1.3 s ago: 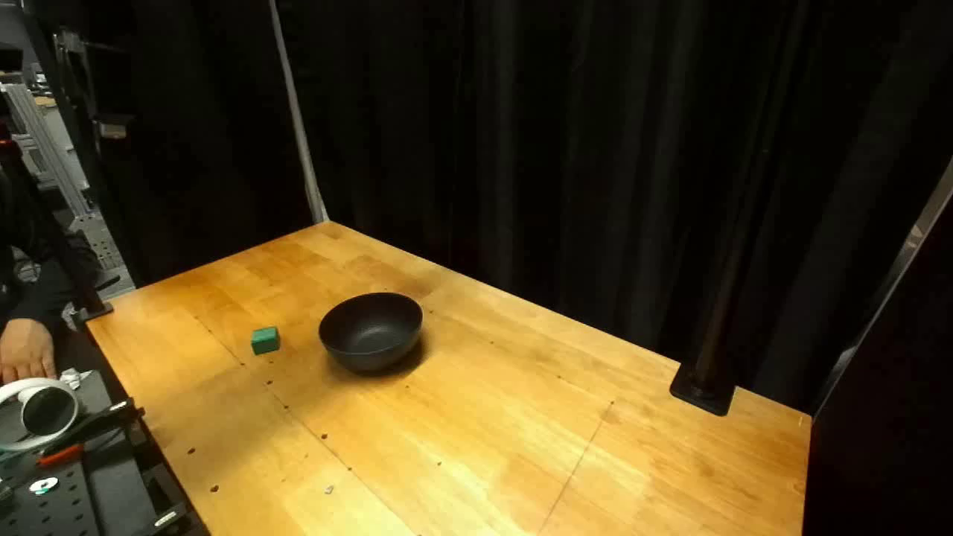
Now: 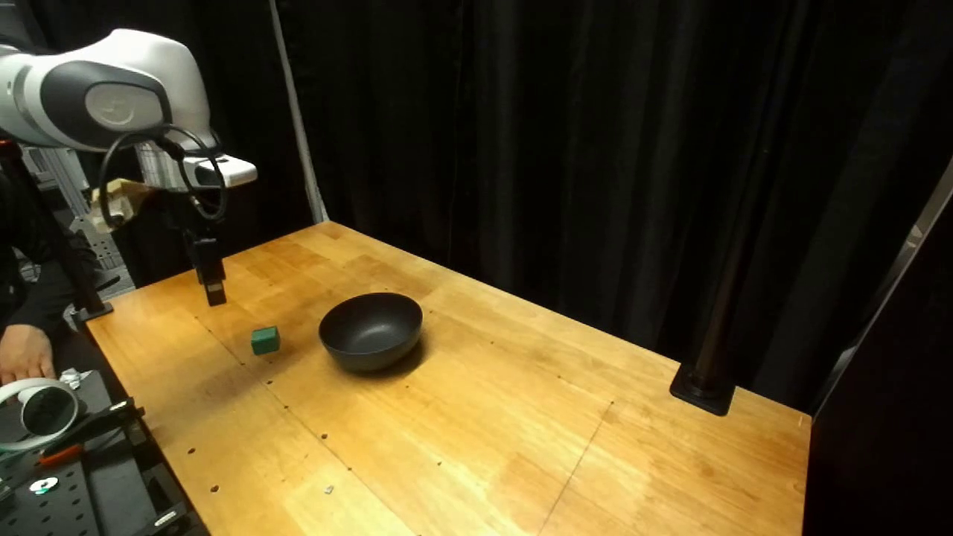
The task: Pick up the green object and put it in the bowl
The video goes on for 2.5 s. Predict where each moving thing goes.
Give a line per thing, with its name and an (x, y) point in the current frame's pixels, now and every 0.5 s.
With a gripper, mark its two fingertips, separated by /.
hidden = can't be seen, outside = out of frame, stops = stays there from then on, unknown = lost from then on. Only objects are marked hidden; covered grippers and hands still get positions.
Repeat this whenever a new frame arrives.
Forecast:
green block: (265, 339) (265, 339) (265, 340) (266, 340) (298, 309) (330, 277)
robot gripper: (217, 304)/(210, 281) (243, 334)/(233, 309) (264, 353)/(256, 329) (270, 351)/(264, 336) (303, 318)/(296, 305) (336, 285)/(327, 274)

